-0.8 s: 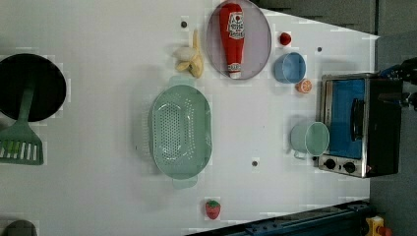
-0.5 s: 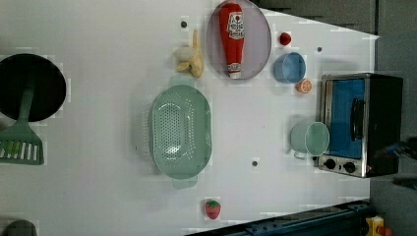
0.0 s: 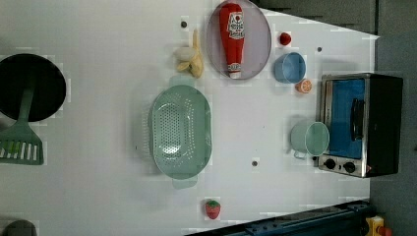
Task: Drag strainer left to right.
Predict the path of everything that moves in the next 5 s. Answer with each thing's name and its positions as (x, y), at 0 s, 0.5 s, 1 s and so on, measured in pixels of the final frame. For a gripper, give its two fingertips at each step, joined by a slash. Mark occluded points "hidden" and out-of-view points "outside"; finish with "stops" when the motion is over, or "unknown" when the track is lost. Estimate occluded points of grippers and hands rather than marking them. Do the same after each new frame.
green oval strainer: (180, 132) (180, 132) (180, 132) (180, 132) (180, 132) (182, 130) (184, 129) (191, 130) (207, 128) (224, 127) (242, 126)
black two-finger gripper: outside (272, 136)/(296, 169) (184, 144)/(200, 179) (177, 129)/(188, 163) (172, 116)/(179, 148) (178, 113)/(184, 145) (184, 111)/(188, 142) (198, 113)/(201, 142) (214, 110)/(218, 139) (231, 110)/(234, 137) (247, 110)/(251, 136)

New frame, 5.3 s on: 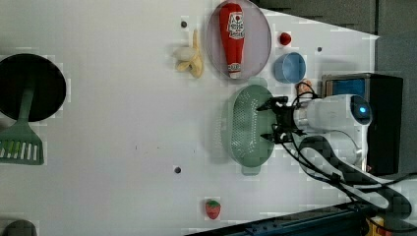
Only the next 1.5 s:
green oval strainer: (251, 126) (266, 123) (280, 125) (283, 126)
black two-finger gripper: (256, 110)/(261, 136) (272, 106)/(275, 131) (283, 110)/(285, 136) (283, 113)/(288, 138)

